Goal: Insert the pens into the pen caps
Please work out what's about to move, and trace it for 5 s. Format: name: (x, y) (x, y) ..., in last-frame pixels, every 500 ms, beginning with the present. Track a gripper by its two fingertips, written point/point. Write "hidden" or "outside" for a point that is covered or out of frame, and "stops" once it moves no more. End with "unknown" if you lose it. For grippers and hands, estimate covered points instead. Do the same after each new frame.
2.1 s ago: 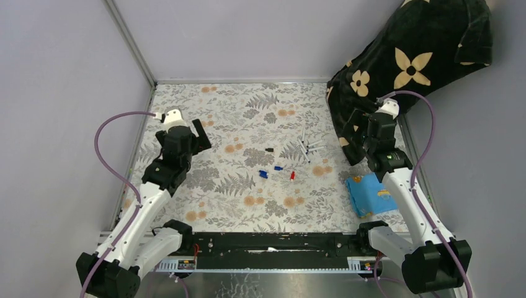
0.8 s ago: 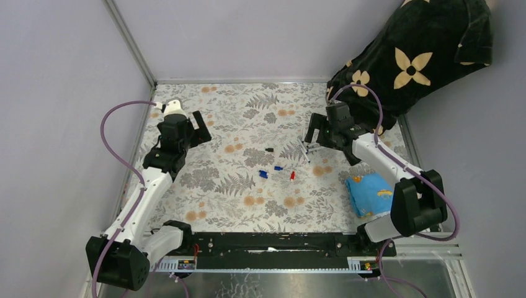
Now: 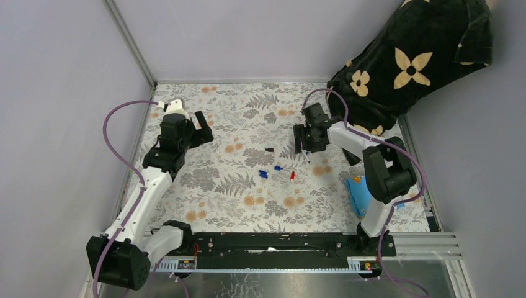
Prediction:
white pen with blue tip: (305, 154) (305, 154) (304, 154) (301, 153) (296, 149) (285, 143) (277, 148) (269, 149) (265, 147) (259, 147) (257, 147)
robot's left gripper: (188, 135)/(210, 129) (189, 134)/(210, 127) (188, 133)/(210, 127) (188, 134)/(210, 127) (191, 134)/(211, 127) (212, 135)/(228, 129) (232, 138)/(247, 137) (236, 138)/(250, 137) (243, 136)/(255, 136) (252, 138)/(259, 138) (258, 140)/(261, 140)
robot's right gripper: (297, 152)/(311, 151) (299, 158)/(309, 156) (301, 159)/(306, 158) (301, 159)/(302, 159) (295, 149)/(296, 148) (286, 146)/(288, 146) (277, 152)/(278, 152) (269, 154)/(270, 154) (265, 151)/(266, 151) (258, 150)/(259, 149) (255, 148)/(256, 148)

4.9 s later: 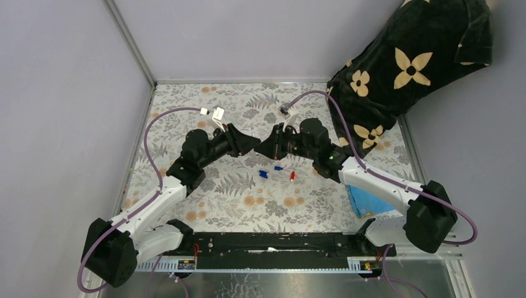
white pen with blue tip: (257, 147) hidden (239, 143) (232, 147) hidden hidden hidden hidden (228, 151) (240, 144) (247, 143)
blue pen cap: (279, 168) (279, 168) (279, 168) (279, 168) hidden hidden hidden hidden hidden (279, 128) (296, 125)
robot's left gripper: (257, 140)/(261, 140) (259, 139)/(260, 139) (246, 135)/(247, 135) (233, 141)/(234, 141) (227, 144)/(228, 144) (227, 144)/(228, 144) (227, 144)/(228, 144) (227, 144)/(228, 144) (228, 144)/(229, 145) (245, 138)/(245, 139) (254, 138)/(254, 138)
robot's right gripper: (255, 148)/(256, 148) (253, 148)/(256, 147) (265, 146)/(279, 140) (273, 160)/(286, 149) (275, 174)/(281, 166) (273, 170)/(277, 163) (277, 171)/(280, 165) (276, 169)/(278, 166) (283, 165)/(283, 165) (279, 127)/(279, 127) (297, 125)/(297, 125)

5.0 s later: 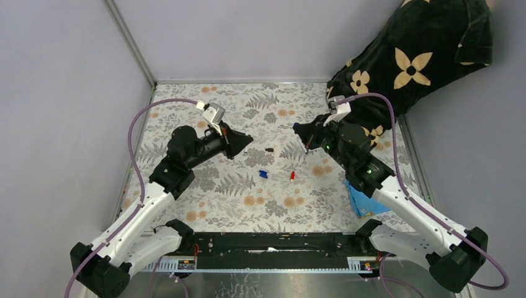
white pen with blue tip: (247, 143) (259, 135) (265, 136) (269, 142) stops
blue pen cap: (296, 125) (297, 123) (292, 114) (279, 113) (277, 117) (274, 120) (273, 121) (272, 122) (272, 125) stops
robot's left gripper: (253, 138)/(254, 138) (266, 131)/(266, 131) (275, 130)/(275, 131) (277, 140)/(277, 141) stops
robot's right gripper: (297, 125)/(297, 125) (298, 122)/(298, 122) (298, 104)/(298, 104) (280, 111)/(280, 111) (277, 115)/(277, 115) (275, 117)/(275, 117) (274, 118)/(274, 118) (273, 119)/(273, 119) (272, 121)/(272, 121) stops

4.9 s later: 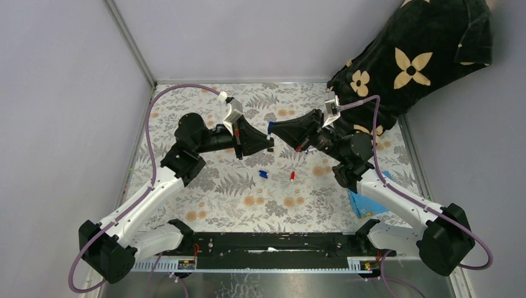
white pen with blue tip: (267, 142) (267, 142) (267, 143) (266, 145) (265, 149) (265, 152) (258, 140) (250, 133) hidden hidden (233, 165)
blue pen cap: (270, 128) (270, 128) (269, 129) (269, 132) (269, 136) (269, 140) (261, 128) (252, 121) hidden hidden hidden
robot's left gripper: (275, 141)/(275, 142) (275, 141)/(275, 141) (274, 141)/(275, 141) (272, 141)/(272, 142) (271, 144)/(271, 145) (271, 150)/(271, 150) (267, 138)/(267, 139) (258, 129)/(259, 130) (237, 150)/(238, 150) (232, 164)/(233, 164) (230, 165)/(234, 165)
robot's right gripper: (270, 125)/(270, 125) (270, 125)/(270, 125) (269, 126)/(269, 126) (267, 129)/(267, 129) (266, 134)/(266, 134) (268, 141)/(268, 141) (262, 147)/(265, 142) (271, 148)/(278, 141) (274, 164)/(285, 160) (281, 175)/(293, 170) (283, 178)/(295, 173)

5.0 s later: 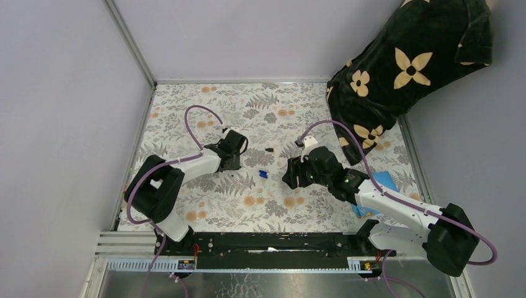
white pen with dark tip: hidden hidden hidden hidden (303, 134) (303, 134) (304, 133) (302, 124) (272, 122) (260, 127) (252, 128)
robot's left gripper: (230, 165)/(234, 165) (229, 160)/(237, 160) (232, 130)/(242, 131) (230, 130)/(240, 132) (229, 130)/(240, 132) (229, 130)/(240, 132) (228, 129)/(239, 131) (235, 132)/(245, 134) (249, 130)/(256, 135) stops
robot's right gripper: (283, 178)/(295, 173) (286, 176)/(298, 171) (288, 161)/(301, 156) (292, 143)/(301, 140) (301, 130)/(309, 130) (301, 131)/(308, 131) (305, 132)/(306, 132) (302, 122)/(303, 122) (268, 120)/(268, 120) (259, 122)/(260, 122) (251, 123)/(252, 123)

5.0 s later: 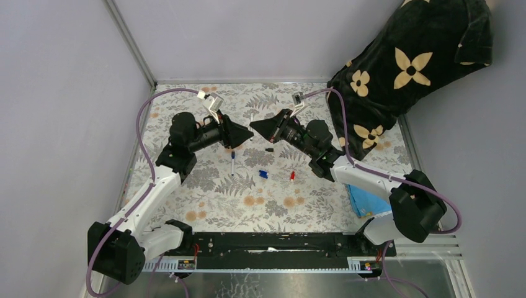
white pen with dark tip: (251, 128) (249, 129) (246, 129) (236, 124) (232, 124) stops
robot's left gripper: (248, 128)/(253, 132) (250, 130)/(252, 132) (250, 130)/(250, 130) (240, 126)/(241, 126) (235, 124)/(236, 124) stops
robot's right gripper: (251, 123)/(252, 123) (249, 125)/(249, 124) (245, 125)/(246, 124) (249, 132)/(254, 130) (262, 141)/(272, 142) (258, 149)/(269, 152) (260, 154)/(272, 157) (259, 148)/(271, 152) (259, 145)/(270, 147) (263, 146)/(271, 146) (265, 145)/(270, 144)

